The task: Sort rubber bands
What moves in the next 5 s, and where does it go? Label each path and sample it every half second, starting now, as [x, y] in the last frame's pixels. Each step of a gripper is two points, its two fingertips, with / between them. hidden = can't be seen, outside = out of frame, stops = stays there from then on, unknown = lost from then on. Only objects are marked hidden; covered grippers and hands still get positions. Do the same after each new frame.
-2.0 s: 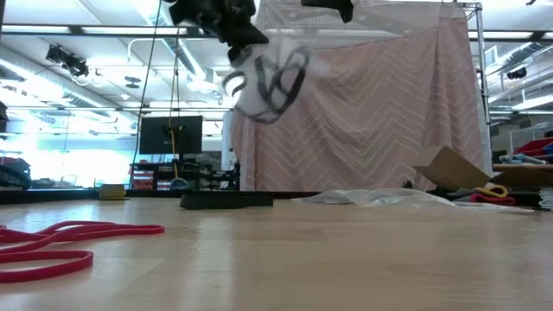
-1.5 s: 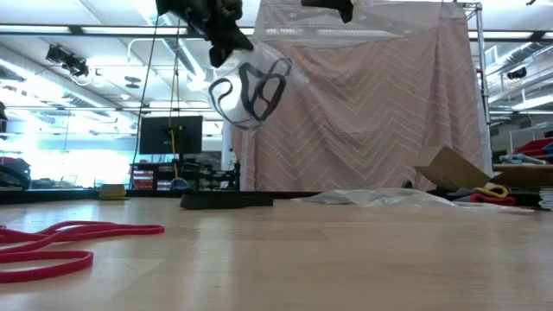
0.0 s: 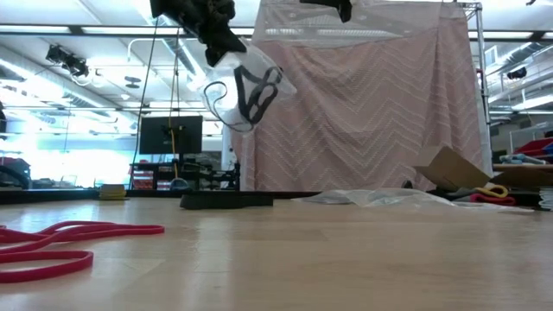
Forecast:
clear zip bag with black bands: [247, 87] [233, 26] [199, 51] [179, 55] [166, 59] [165, 65] [168, 66] [169, 67] [193, 81] [218, 95] [247, 105]
black rubber band: [226, 202] [226, 202] [226, 202] [226, 202] [233, 202] [249, 200] [249, 202] [249, 202] [279, 128] [301, 66] [291, 48]
robot's left gripper: [245, 51]/[245, 51] outside [205, 18]/[205, 18] [182, 30]/[182, 30] [174, 28]/[174, 28] [172, 30]/[172, 30] [173, 30]/[173, 30] [172, 29]/[172, 29] [176, 35]/[176, 35] [222, 48]/[222, 48] [244, 66]/[244, 66]
robot's right gripper: outside [303, 8]/[309, 20] [295, 13]/[300, 25] [267, 130]/[274, 138] [259, 198]/[269, 204] [267, 180]/[267, 181] [272, 176]/[277, 179] [280, 212]/[289, 215] [288, 123]/[288, 123] [308, 44]/[308, 44] [301, 24]/[301, 24]

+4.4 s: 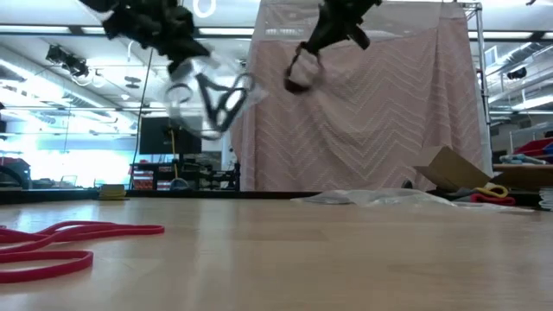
clear zip bag with black bands: [213, 92] [241, 103] [255, 105] [257, 104] [260, 99] [276, 91] [279, 64] [267, 50] [253, 40] [239, 29] [256, 47]
black rubber band: [303, 69] [293, 51] [292, 44] [292, 41] [298, 39] [303, 40] [308, 40] [294, 34] [276, 26] [257, 19] [267, 35]
robot's left gripper: [210, 53]/[210, 53] [241, 64]/[241, 64] [253, 65]/[253, 65] [253, 65]/[253, 65] [256, 57]/[256, 57] [270, 47]/[270, 47] [274, 17]/[274, 17] [271, 17]/[271, 17] outside [263, 9]/[263, 9] [266, 19]/[266, 19]
robot's right gripper: [308, 51]/[308, 51] [302, 23]/[302, 23] [296, 20]/[296, 20] [294, 16]/[294, 16] [293, 14]/[293, 14] [292, 13]/[292, 13] [301, 27]/[301, 27] [268, 43]/[268, 43] [246, 40]/[246, 40] [242, 30]/[242, 30] [243, 30]/[243, 30]

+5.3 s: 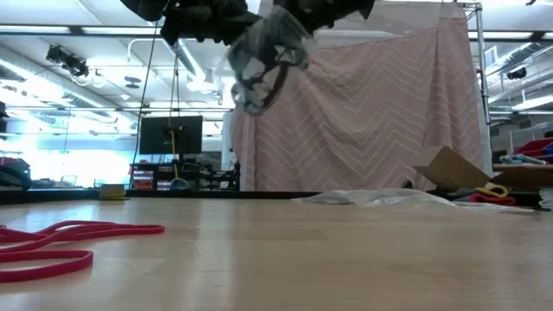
clear zip bag with black bands: [267, 58] [266, 60] [275, 73] [278, 80] [279, 76] [279, 72] [275, 72] [272, 74] [275, 75] [277, 76] [274, 80]
black rubber band: [273, 45] [270, 61] [275, 87] [275, 100] [274, 94] [274, 88] [267, 88] [262, 91] [264, 94] [266, 95] [265, 99]
robot's left gripper: [266, 23]/[266, 23] [264, 31]/[264, 31] [261, 38]/[261, 38] [261, 41]/[261, 41] [261, 42]/[261, 42] [266, 25]/[266, 25] [268, 23]/[268, 23] [265, 37]/[263, 28] [266, 39]/[262, 25] [264, 30]/[262, 24] [263, 28]/[263, 28]
robot's right gripper: [251, 45]/[251, 45] [252, 31]/[255, 47] [269, 24]/[269, 25] [278, 17]/[279, 23] [270, 15]/[275, 39] [273, 28]/[278, 45] [275, 35]/[275, 35] [277, 35]/[277, 35] [277, 33]/[277, 33] [277, 33]/[277, 33] [275, 29]/[275, 29]

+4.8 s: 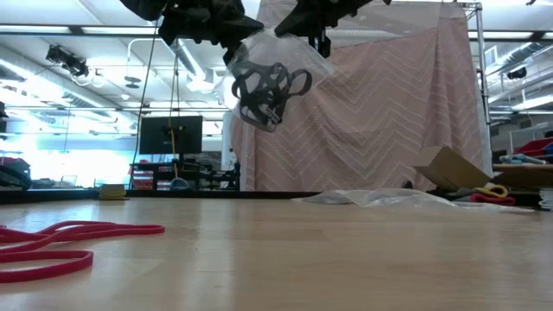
clear zip bag with black bands: [278, 77] [269, 84] [275, 84] [281, 79] [282, 79] [284, 77] [287, 78] [283, 77] [282, 76] [278, 76] [271, 74]
black rubber band: [267, 96] [263, 105] [269, 105] [272, 100] [274, 99] [275, 92] [281, 97] [277, 96] [276, 94] [270, 95] [261, 92]
robot's left gripper: [263, 28]/[263, 27] [262, 33]/[262, 33] [263, 32]/[263, 32] [266, 25]/[266, 25] [264, 28]/[264, 28] [259, 33]/[259, 33] [251, 30]/[251, 30] [259, 37]/[255, 24] [268, 36]/[265, 23] [264, 31]/[264, 31] [256, 29]/[256, 29]
robot's right gripper: [277, 34]/[277, 34] [271, 18]/[272, 27] [271, 19]/[273, 30] [267, 27]/[269, 38] [266, 30]/[267, 32] [266, 30]/[266, 31] [270, 32]/[270, 33] stops

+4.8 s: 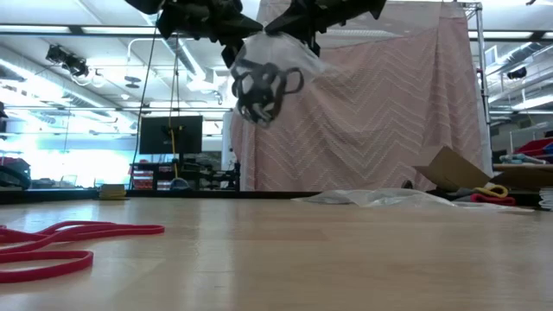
clear zip bag with black bands: [273, 75] [269, 72] [267, 72] [265, 72] [260, 69] [254, 66] [250, 63] [240, 59] [229, 68] [242, 96] [264, 123]
black rubber band: [263, 94] [259, 88] [259, 89] [257, 89] [251, 86] [244, 84] [239, 82] [232, 74] [219, 82] [233, 112] [256, 138]
robot's left gripper: [259, 30]/[259, 30] [250, 29]/[250, 29] [252, 28]/[252, 28] [260, 27]/[260, 27] [260, 27]/[260, 27] [254, 28]/[254, 28] [244, 22]/[244, 22] [232, 22]/[232, 22] [229, 27]/[229, 27] [239, 55]/[239, 55] [286, 124]/[286, 124]
robot's right gripper: [268, 33]/[268, 33] [267, 30]/[267, 30] [264, 20]/[266, 32] [266, 25]/[267, 34] [266, 30]/[267, 31] [268, 34]/[268, 34] [269, 35]/[269, 35] [269, 36]/[269, 36] [266, 27]/[267, 33] [268, 15]/[271, 34] outside/[294, 2]

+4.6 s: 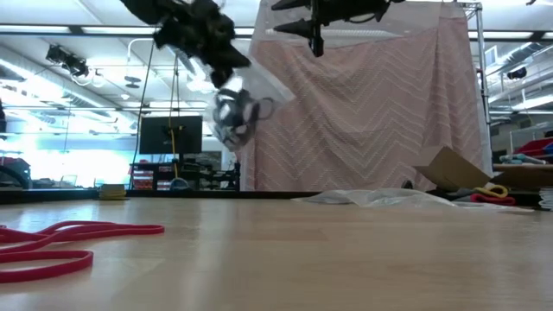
clear zip bag with black bands: [246, 102] [268, 129] [289, 156] [304, 176] [306, 188] [303, 187] [302, 190] stops
black rubber band: [238, 119] [261, 143] [283, 166] [297, 184] [297, 193] [292, 191] stops
robot's left gripper: [249, 63]/[249, 63] [292, 131]/[292, 131] [313, 133]/[313, 132] [297, 139]/[299, 128] [311, 116]/[312, 112] [313, 191]/[315, 188] [307, 192]/[309, 189] [299, 146]/[301, 144] [310, 2]/outside outside outside
robot's right gripper: [272, 9]/[274, 27] outside outside outside outside outside outside [379, 20]/[380, 35] [408, 116]/[414, 129] [421, 169]/[434, 178] [431, 189]/[446, 194]

